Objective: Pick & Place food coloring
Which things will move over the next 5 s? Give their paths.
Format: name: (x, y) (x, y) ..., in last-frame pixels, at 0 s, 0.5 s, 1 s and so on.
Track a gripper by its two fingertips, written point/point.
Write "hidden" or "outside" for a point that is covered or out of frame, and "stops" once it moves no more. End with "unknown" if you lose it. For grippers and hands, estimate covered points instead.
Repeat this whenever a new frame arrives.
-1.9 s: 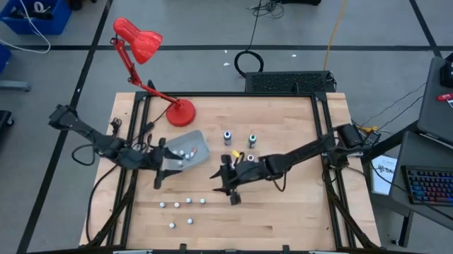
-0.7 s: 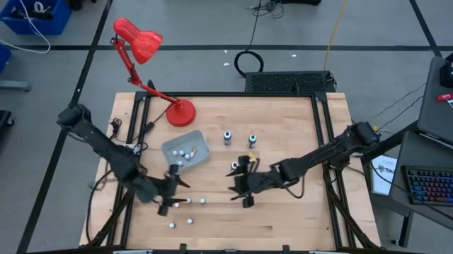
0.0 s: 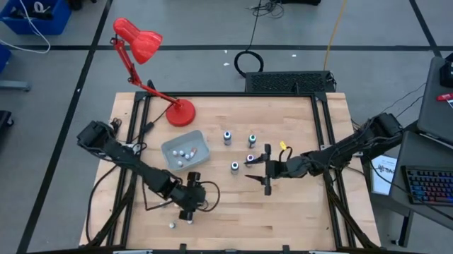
robot's left gripper: (205, 193)/(203, 205) (204, 191)/(203, 202) (204, 193)/(202, 204) (205, 194)/(202, 205) (205, 194)/(202, 205) (205, 194)/(202, 205) (203, 198)/(202, 202) (204, 198)/(203, 202) (200, 194)/(199, 196) (180, 155)/(180, 157) (172, 158)/(172, 158)

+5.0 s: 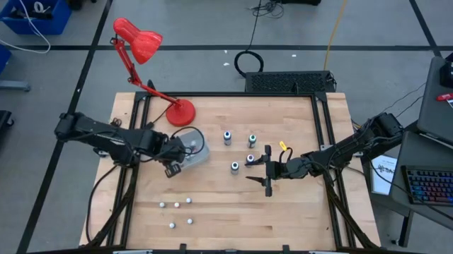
small white-capped food coloring bottle: (193, 147) (202, 146) stops
robot's left gripper: (172, 158)/(172, 158) (179, 159)/(179, 159) (189, 194)/(188, 201) (189, 194)/(188, 203) (190, 196)/(189, 205) (190, 196)/(189, 204) (190, 198)/(189, 203) (188, 192)/(188, 195) (175, 153)/(175, 155) (169, 161)/(170, 163) (169, 158)/(170, 160)

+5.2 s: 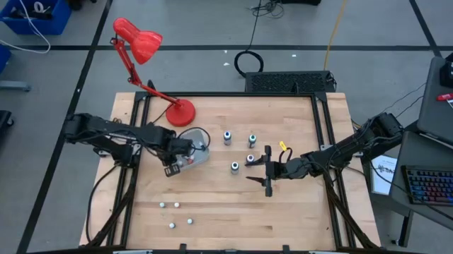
robot's left gripper: (170, 158)/(170, 160) (169, 160)/(170, 162) (169, 158)/(171, 164) (168, 158)/(170, 165) (176, 157)/(178, 164) (179, 194)/(179, 203) (178, 199)/(177, 208) (178, 200)/(177, 208) (177, 200)/(176, 208) (177, 200)/(177, 207) (182, 195)/(182, 198)

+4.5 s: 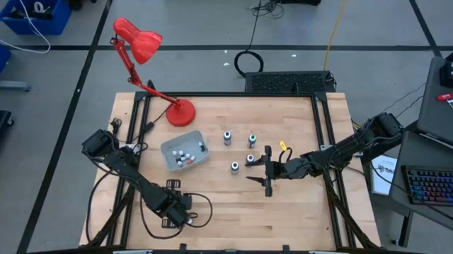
robot's left gripper: (177, 200)/(177, 207) (182, 195)/(182, 198) (190, 144)/(190, 147) (189, 142)/(189, 145) (189, 147)/(190, 149) (189, 147)/(190, 152) (192, 141)/(194, 149) (194, 170)/(192, 179) (173, 194)/(177, 203) (158, 200)/(166, 205) (160, 199)/(168, 204)

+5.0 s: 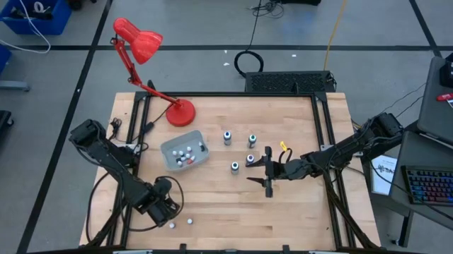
robot's left gripper: (160, 199)/(168, 204) (160, 202)/(168, 207) (158, 201)/(166, 206) (159, 201)/(166, 206) (159, 200)/(166, 205) (162, 203)/(166, 206) (171, 198)/(173, 200) (182, 154)/(183, 157) (181, 147)/(183, 149) stops

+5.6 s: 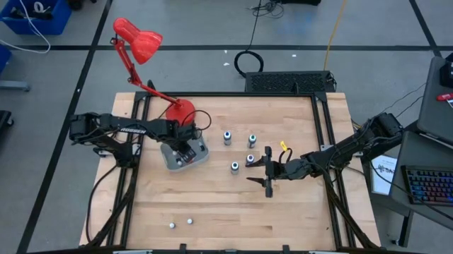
robot's left gripper: (183, 147)/(187, 151) (184, 149)/(187, 153) (185, 143)/(188, 148) (195, 194)/(194, 201) (194, 219)/(192, 227) (193, 215)/(191, 222) stops

